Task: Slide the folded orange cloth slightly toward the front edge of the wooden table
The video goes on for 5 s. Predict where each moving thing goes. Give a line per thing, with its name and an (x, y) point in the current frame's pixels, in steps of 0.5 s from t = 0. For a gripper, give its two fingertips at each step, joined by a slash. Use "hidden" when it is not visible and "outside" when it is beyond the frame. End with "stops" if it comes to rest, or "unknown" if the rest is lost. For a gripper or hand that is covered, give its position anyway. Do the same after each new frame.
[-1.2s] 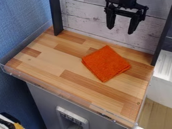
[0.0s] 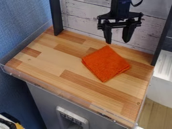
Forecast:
folded orange cloth: (106, 63) (106, 64) (106, 64) (107, 66) (109, 68) (111, 71) (114, 74) (114, 75) stops
black robot gripper: (109, 44)/(126, 43) (110, 53)/(121, 52) (111, 62)/(117, 61) (112, 69)/(115, 68) (112, 75)/(116, 75) (112, 80)/(118, 80) (110, 79)/(123, 81) (108, 77)/(127, 83) (105, 75)/(130, 85) (109, 73)/(134, 82) (112, 72)/(137, 81)

